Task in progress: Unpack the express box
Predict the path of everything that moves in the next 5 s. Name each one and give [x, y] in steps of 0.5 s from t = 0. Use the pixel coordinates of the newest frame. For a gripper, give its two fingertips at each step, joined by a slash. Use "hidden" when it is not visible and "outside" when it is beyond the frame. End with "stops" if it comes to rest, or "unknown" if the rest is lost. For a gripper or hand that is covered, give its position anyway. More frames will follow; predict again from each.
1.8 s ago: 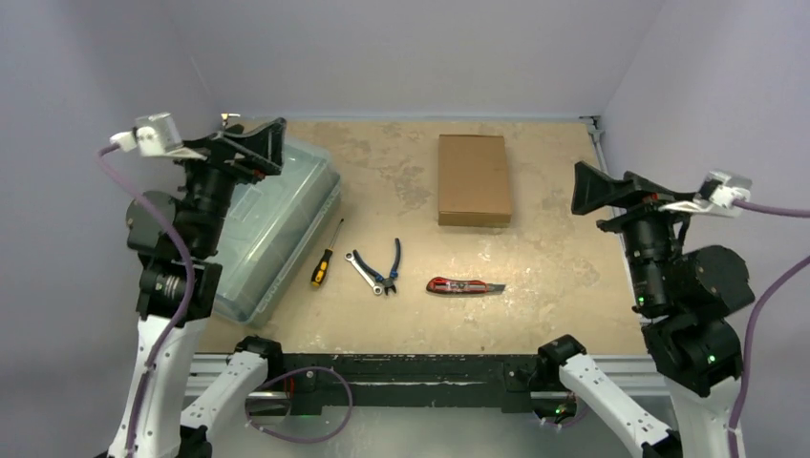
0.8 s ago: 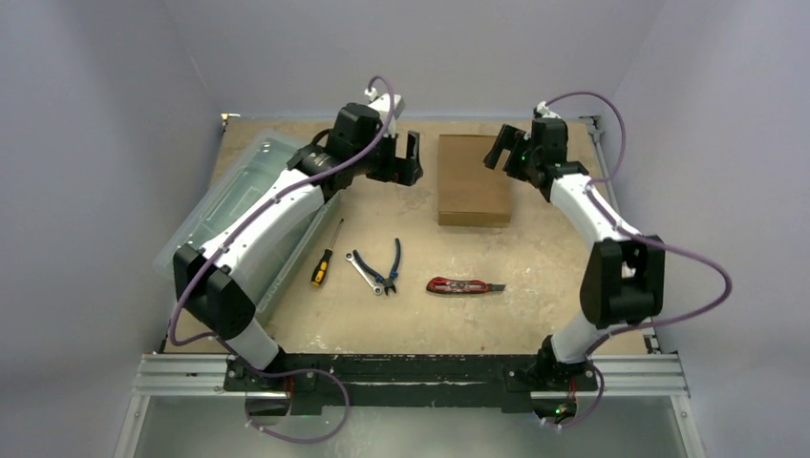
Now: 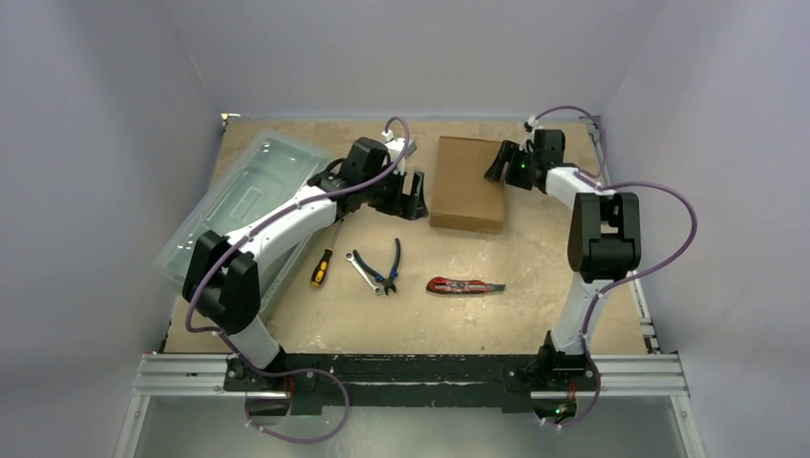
brown cardboard box: [470, 185] [457, 218] [459, 220] [458, 220] [454, 218] [454, 215] [457, 208] [448, 200] stops
robot's left gripper: [403, 206]/[428, 213] [413, 206]/[436, 212] [421, 219]/[443, 219] [417, 224]/[429, 223] [418, 222]/[424, 219] [419, 222]/[423, 220] [422, 222]/[426, 219] [435, 242]/[443, 239] [420, 233]/[429, 230] [418, 216]/[427, 214] [397, 192]/[413, 192]
robot's right gripper: [485, 175]/[504, 181] [478, 211]/[498, 216] [481, 215]/[505, 223] [481, 219]/[501, 231] [486, 222]/[501, 235] [476, 218]/[489, 233] [473, 207]/[489, 222] [445, 183]/[461, 192] [448, 185]/[468, 195] [451, 197]/[472, 205] [482, 183]/[512, 190]

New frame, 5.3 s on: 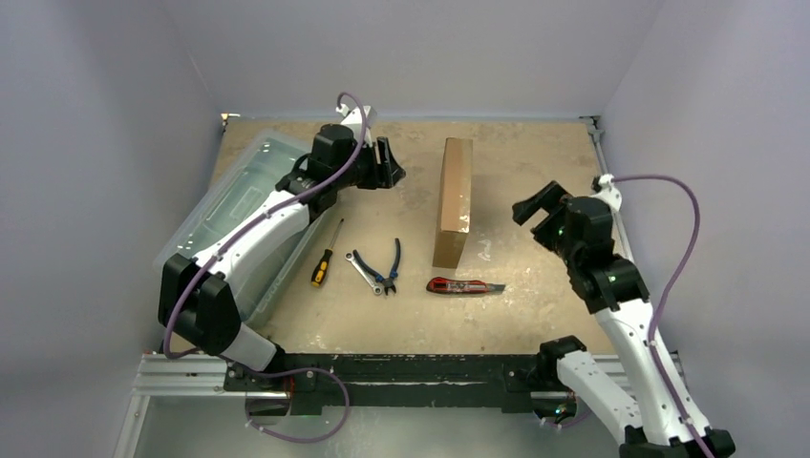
red utility knife: [464, 286] [464, 286] [464, 286] [467, 290] [489, 260] [512, 230] [486, 218] [459, 207] [465, 179] [446, 170] [430, 173]
robot's left gripper: [387, 172]/[404, 173] [389, 176]/[405, 177] [389, 177]/[405, 178] [390, 177]/[406, 178] [391, 178]/[407, 179] [408, 182]/[423, 184] [429, 180]/[435, 186] [426, 176]/[431, 182] [424, 172]/[430, 183] [437, 187]/[442, 197] [436, 191]/[438, 194]
robot's right gripper: [515, 205]/[542, 228] [493, 272]/[510, 301] [474, 267]/[484, 295] [468, 289]/[472, 299] [498, 288]/[503, 299] [509, 221]/[520, 224] [489, 196]/[501, 195] [453, 197]/[464, 192] [462, 167]/[474, 167] [442, 161]/[454, 162] [425, 177]/[462, 175]

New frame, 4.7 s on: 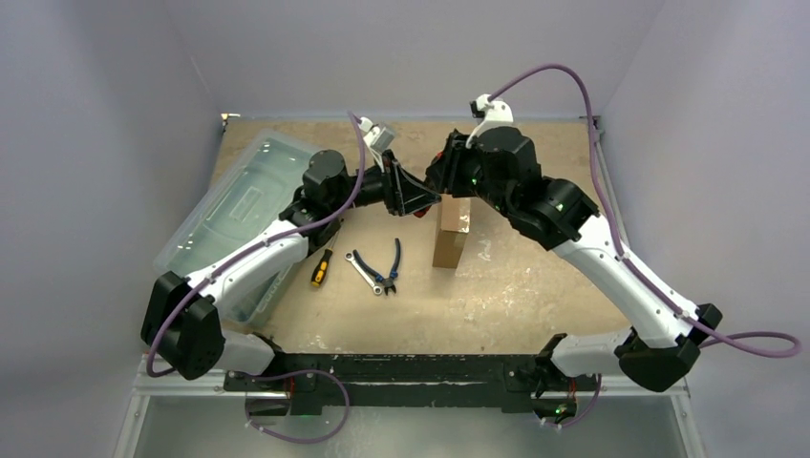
red utility knife: [434, 176] [427, 171] [403, 160] [400, 161] [417, 161] [404, 207] [397, 269] [402, 301] [405, 311] [405, 311] [411, 264]
robot's left gripper: [436, 191]/[440, 196] [435, 190]/[436, 192] [415, 175]/[414, 175] [419, 184]/[418, 184] [415, 193]/[415, 197] [308, 163]/[338, 168] [355, 201]/[377, 226] [400, 272]/[402, 295] [407, 302]/[405, 320] [406, 310]/[406, 316] [406, 274]/[407, 278]
robot's right gripper: [430, 170]/[443, 169] [443, 185]/[477, 181] [411, 221]/[421, 213] [407, 215]/[407, 211] [419, 214]/[420, 213] [426, 218]/[429, 216] [426, 308]/[427, 304] [435, 320]/[435, 316] [438, 325]/[438, 322] [438, 324]/[438, 320] [437, 283]/[457, 259]

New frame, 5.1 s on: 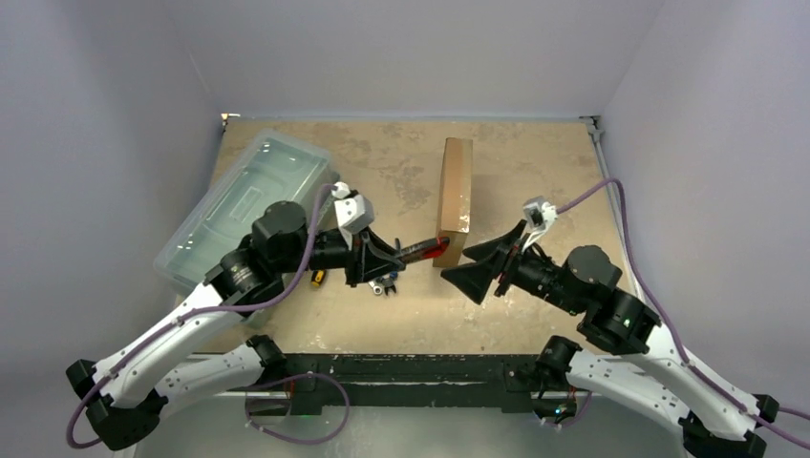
red utility knife: [413, 253] [423, 231] [427, 229] [428, 232] [430, 232] [442, 229] [472, 223] [495, 218] [477, 222] [468, 229] [469, 228]
robot's left gripper: [404, 261]/[405, 265] [421, 235]/[422, 238] [426, 239]/[425, 242] [428, 240]/[427, 242] [429, 240]/[428, 242] [428, 231]/[431, 242] [403, 210]/[426, 213] [408, 182]/[424, 178] [428, 187]/[443, 187] [431, 194]/[444, 195] [424, 194]/[440, 198]
robot's right gripper: [441, 271]/[460, 253] [421, 229]/[435, 221] [429, 224]/[432, 214] [424, 217]/[425, 212] [417, 215]/[419, 210] [435, 197]/[438, 196] [505, 193]/[511, 194] [491, 196]/[497, 197] [472, 197]/[478, 197] [440, 213]/[445, 213] [463, 203]/[469, 202]

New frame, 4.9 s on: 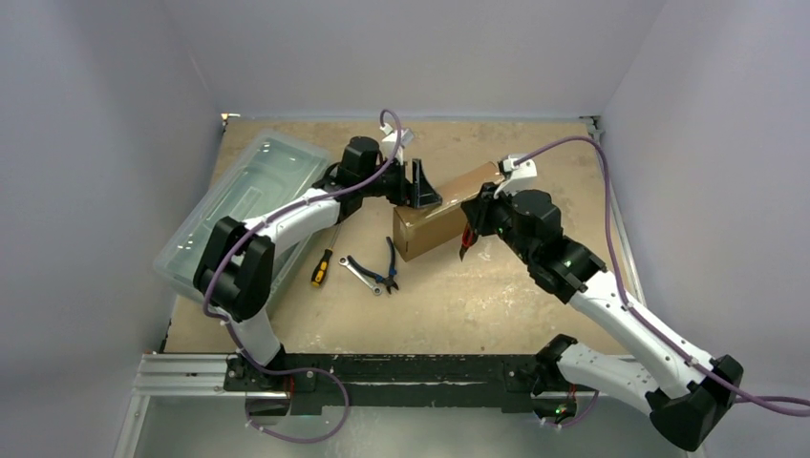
red utility knife: [471, 230] [461, 215] [456, 206] [455, 200] [429, 200] [411, 192] [403, 185] [401, 187] stops
robot's left gripper: [425, 195]/[441, 199] [362, 160]/[389, 169] [372, 225]/[391, 248] [393, 220]/[411, 245] [405, 218]/[418, 238] stops
robot's right gripper: [463, 203]/[469, 202] [452, 186]/[457, 185] [447, 178]/[452, 177] [447, 172]/[452, 170] [414, 170]/[419, 168] [403, 160]/[409, 158] [384, 163]/[390, 160] stops

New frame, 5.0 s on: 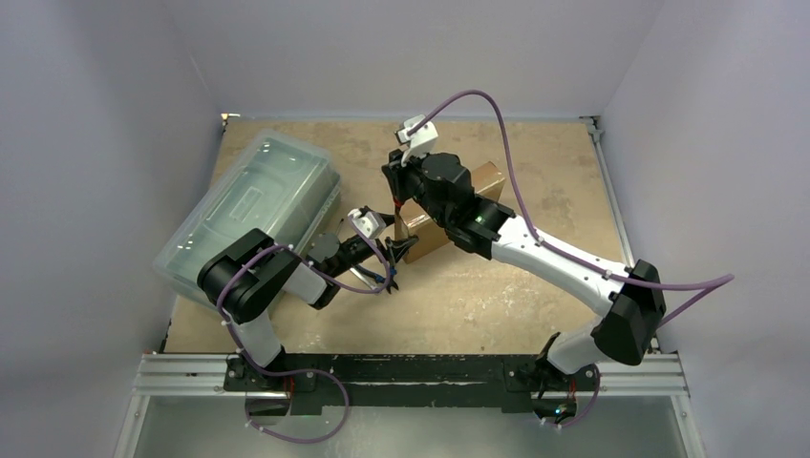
red utility knife: [399, 192] [400, 191] [401, 191] [401, 192] [400, 198] [403, 210] [401, 213] [404, 219] [416, 233] [418, 237] [420, 240]
robot's right gripper: [384, 167]/[390, 164] [386, 166]/[391, 163] [388, 164]/[394, 161] [388, 165]/[393, 163] [386, 170]/[392, 168] [393, 189]/[399, 186] [394, 193]/[400, 190] [398, 202]/[404, 200] [409, 213]/[415, 211] [411, 224]/[417, 221] [412, 222]/[418, 219]

